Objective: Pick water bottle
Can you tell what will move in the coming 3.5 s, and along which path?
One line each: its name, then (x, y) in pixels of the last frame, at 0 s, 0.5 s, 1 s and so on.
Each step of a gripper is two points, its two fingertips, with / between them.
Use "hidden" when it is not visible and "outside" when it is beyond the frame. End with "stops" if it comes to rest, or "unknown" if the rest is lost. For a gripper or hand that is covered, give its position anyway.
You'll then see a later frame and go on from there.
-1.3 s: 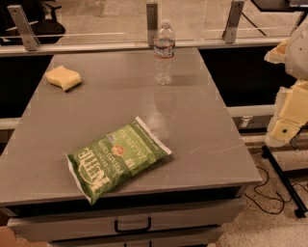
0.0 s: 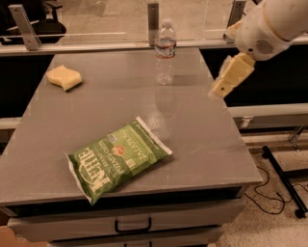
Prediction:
clear plastic water bottle: (165, 53) (165, 53) (165, 53) (165, 53) (165, 53) (164, 53) (157, 48) (152, 42)
robot gripper with yellow fingers: (214, 96)/(213, 87) (200, 89)/(200, 79) (186, 81)/(188, 70) (167, 75)/(170, 64) (153, 70)/(159, 58) (147, 65)/(152, 56) (143, 56)/(146, 50) (138, 49)/(141, 44)

